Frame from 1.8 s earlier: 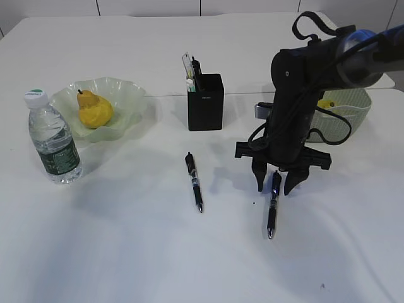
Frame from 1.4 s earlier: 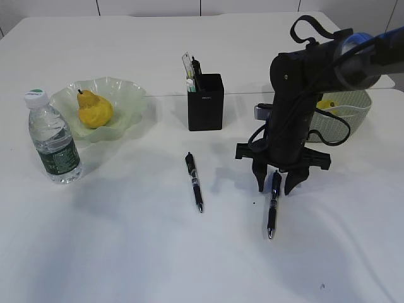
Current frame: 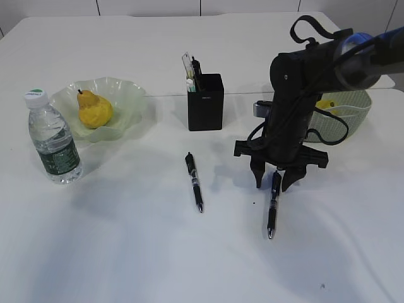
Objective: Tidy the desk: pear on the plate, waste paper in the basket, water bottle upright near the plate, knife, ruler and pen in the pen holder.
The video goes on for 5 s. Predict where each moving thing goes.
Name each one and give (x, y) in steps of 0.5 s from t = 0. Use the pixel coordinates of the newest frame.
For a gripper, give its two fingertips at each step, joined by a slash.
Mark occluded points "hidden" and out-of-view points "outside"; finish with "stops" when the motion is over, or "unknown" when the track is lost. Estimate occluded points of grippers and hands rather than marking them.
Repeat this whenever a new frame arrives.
black pen: (274, 205) (274, 205) (274, 205) (274, 205) (274, 205) (274, 205) (272, 205) (270, 206) (262, 183) (248, 135) (235, 89)
robot's right gripper: (259, 185)/(282, 188) (258, 184)/(281, 187) (260, 183)/(283, 186) (261, 182)/(284, 185) (261, 185)/(284, 188) (260, 186)/(283, 189) (264, 186)/(275, 188) (262, 188)/(272, 189) (255, 169)/(265, 170) (242, 129)/(252, 130) (230, 71)/(239, 72)

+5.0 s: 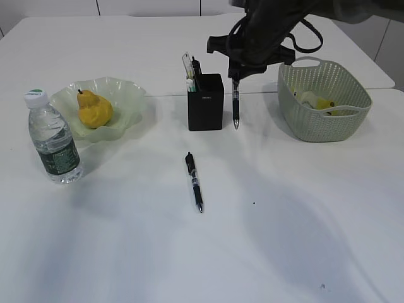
black pen: (235, 91) (225, 64) (215, 37) (210, 48) (208, 61) (207, 72) (207, 86) (207, 90) stops
robot's right gripper: (231, 74)/(240, 75) (221, 24)/(229, 24) (208, 12)/(216, 11) (203, 33)/(211, 31) (201, 44)/(208, 42) (201, 54)/(208, 53) (200, 57)/(212, 56) (205, 54)/(219, 52) (221, 29)/(237, 25) (236, 66)/(251, 59) (215, 110)/(231, 108)

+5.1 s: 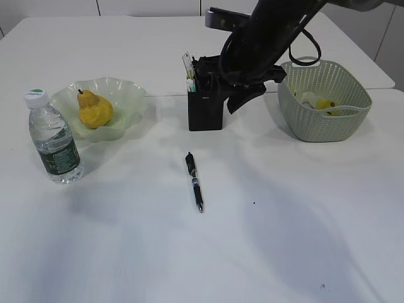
robot's right gripper: (212, 110)/(229, 110) (191, 133)/(210, 133) (191, 150)/(209, 150) (189, 138)/(207, 138) (190, 146)/(208, 145) (187, 149)/(205, 148) (185, 156)/(202, 154) (186, 158)/(203, 156) (187, 168)/(204, 166) (187, 178)/(204, 176) (193, 182)/(210, 179)

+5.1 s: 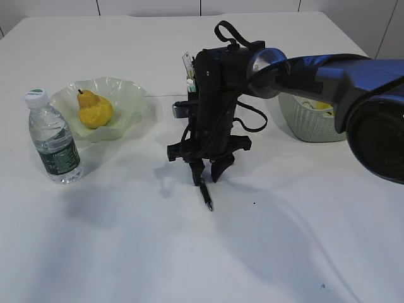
black pen: (201, 181) (206, 179) (210, 176) (208, 160) (203, 129) (205, 93) (213, 58) (219, 42) (230, 36) (219, 33) (208, 28)
robot's right gripper: (195, 182)/(212, 179) (200, 180)/(213, 177) (206, 175)/(212, 174) (202, 160)/(207, 158) (194, 144)/(200, 143) (204, 83)/(211, 81) (208, 64)/(214, 62) (208, 39)/(214, 37) (221, 42)/(226, 40) (215, 36)/(221, 34) (204, 27)/(209, 26)

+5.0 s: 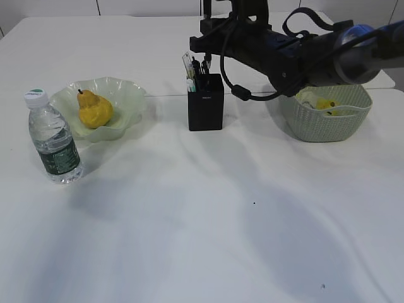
black pen: (208, 28) (207, 56) (214, 64) (214, 63) (211, 72) (210, 80) (206, 93) stops
robot's right gripper: (204, 27)/(209, 26) (202, 52)/(207, 51) (210, 61)/(215, 60) (210, 57)/(215, 56) (208, 65)/(212, 63) (208, 72)/(214, 70) (207, 74)/(216, 71) (212, 56)/(222, 53) (233, 12)/(245, 9) outside outside

